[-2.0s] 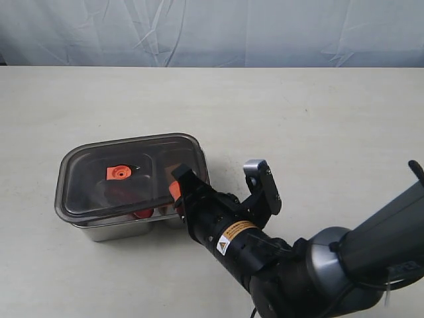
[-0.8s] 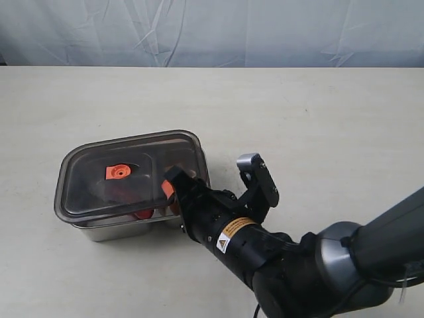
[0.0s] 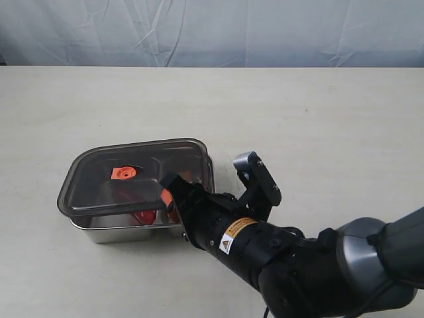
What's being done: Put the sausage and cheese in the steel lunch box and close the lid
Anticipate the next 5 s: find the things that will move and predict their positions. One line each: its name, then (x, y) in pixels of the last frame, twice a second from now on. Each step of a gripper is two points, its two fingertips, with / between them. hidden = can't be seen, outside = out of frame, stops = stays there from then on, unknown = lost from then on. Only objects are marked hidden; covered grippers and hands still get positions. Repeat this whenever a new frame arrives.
robot's right gripper: (167, 193)/(184, 210) (167, 189)/(185, 206) (168, 202)/(188, 220) (170, 204)/(192, 219) (170, 219)/(194, 234) (189, 223)/(213, 238) (214, 201)/(215, 201) (222, 177)/(222, 177) (194, 113)/(194, 113) (135, 105)/(135, 105) (94, 134)/(95, 134)

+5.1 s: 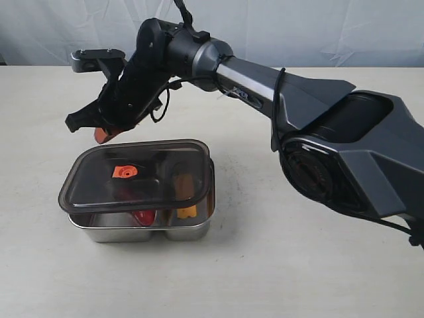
robot's right gripper: (98, 136)/(99, 136) (109, 143)/(109, 143) (110, 146)/(111, 146) (112, 132)/(113, 132) (152, 136)/(152, 136) (152, 139)/(152, 139) (147, 135)/(147, 135) (140, 134)/(140, 133) (144, 144)/(144, 144) (145, 139)/(145, 139) (126, 122)/(126, 122)

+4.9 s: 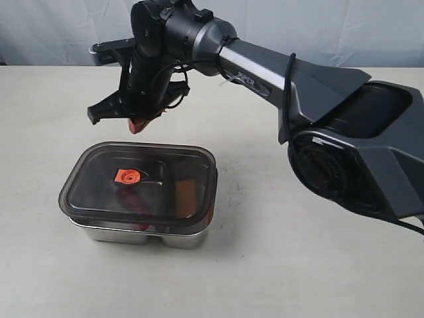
robot's left gripper: outside outside outside outside outside outside outside outside outside outside/(6, 113) (53, 139)/(64, 140)
robot's right gripper: (133, 127)/(133, 127) (117, 138)/(117, 138) (122, 144)/(122, 144) (118, 142)/(118, 142) (131, 43)/(131, 43) outside outside outside outside (315, 122)/(315, 122) (278, 176)/(278, 176)

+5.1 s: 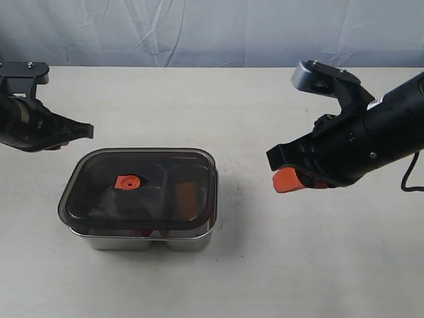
robot's left gripper: (60, 141)/(71, 141) (88, 140)/(98, 139) (88, 145)/(98, 145) (102, 149)/(111, 151) (94, 125)/(101, 127) (79, 154)/(79, 154) (86, 161)/(87, 161) (86, 154)/(86, 154) (82, 156)/(82, 156) (69, 160)/(69, 160) (53, 156)/(53, 156)
robot's right gripper: (277, 183)/(277, 183) (256, 201)/(256, 201) (246, 201)/(246, 201) (247, 197)/(247, 197) (245, 197)/(245, 197) (244, 196)/(244, 196) (244, 194)/(244, 194) (247, 188)/(247, 188) (247, 187)/(247, 187) (247, 187)/(247, 187) (258, 195)/(258, 195)

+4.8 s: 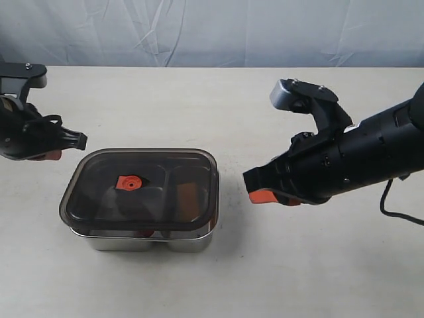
dark translucent lid with orange valve: (140, 188) (140, 188) (140, 188) (140, 188) (142, 188) (150, 189) (154, 193) (155, 201) (154, 203) stops
steel lunch box: (144, 205) (144, 205) (144, 205) (144, 205) (145, 205) (151, 205) (154, 207) (156, 211) (156, 213) stops
red sausage: (137, 215) (137, 215) (137, 215) (137, 215) (138, 215) (144, 215) (148, 218) (149, 222) (149, 224) stops
yellow cheese slice: (188, 205) (188, 205) (188, 205) (188, 205) (189, 206) (195, 206) (198, 209) (200, 213) (200, 215) stops
robot's left gripper: (61, 155)/(61, 155) (54, 153)/(54, 153) (44, 135)/(44, 135) (61, 171)/(63, 169) (72, 178)/(82, 159) (90, 177)/(96, 168) (93, 178)/(95, 175) (92, 188)/(94, 185) (91, 194)/(93, 191) stops
robot's right gripper: (253, 193)/(253, 193) (273, 197)/(273, 197) (273, 190)/(273, 190) (268, 192)/(268, 192) (269, 189)/(269, 189) (268, 190)/(268, 190) (268, 191)/(268, 191) (266, 189)/(266, 189) (262, 190)/(262, 190) stops

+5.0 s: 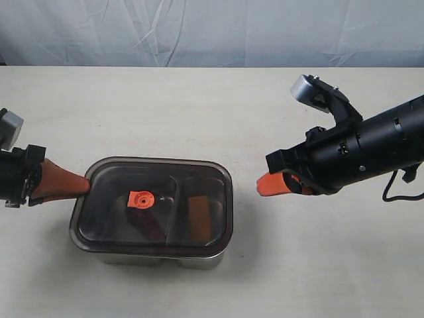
robot's left gripper: (89, 192)/(91, 189) (85, 196)/(93, 188) (86, 191)/(93, 183) (74, 189)/(80, 180) (69, 163)/(75, 153) (126, 189)/(127, 189) (108, 221)/(108, 221) (107, 223)/(107, 223) (117, 215)/(117, 215) (122, 190)/(123, 190) (107, 141)/(107, 141)
robot's right gripper: (260, 189)/(260, 189) (260, 189)/(260, 189) (260, 190)/(260, 190) (260, 191)/(260, 191) (227, 211)/(227, 211) (216, 231)/(216, 231) (215, 226)/(215, 226) (216, 235)/(216, 235) (212, 219)/(212, 219) (212, 220)/(212, 220) (211, 201)/(211, 201)

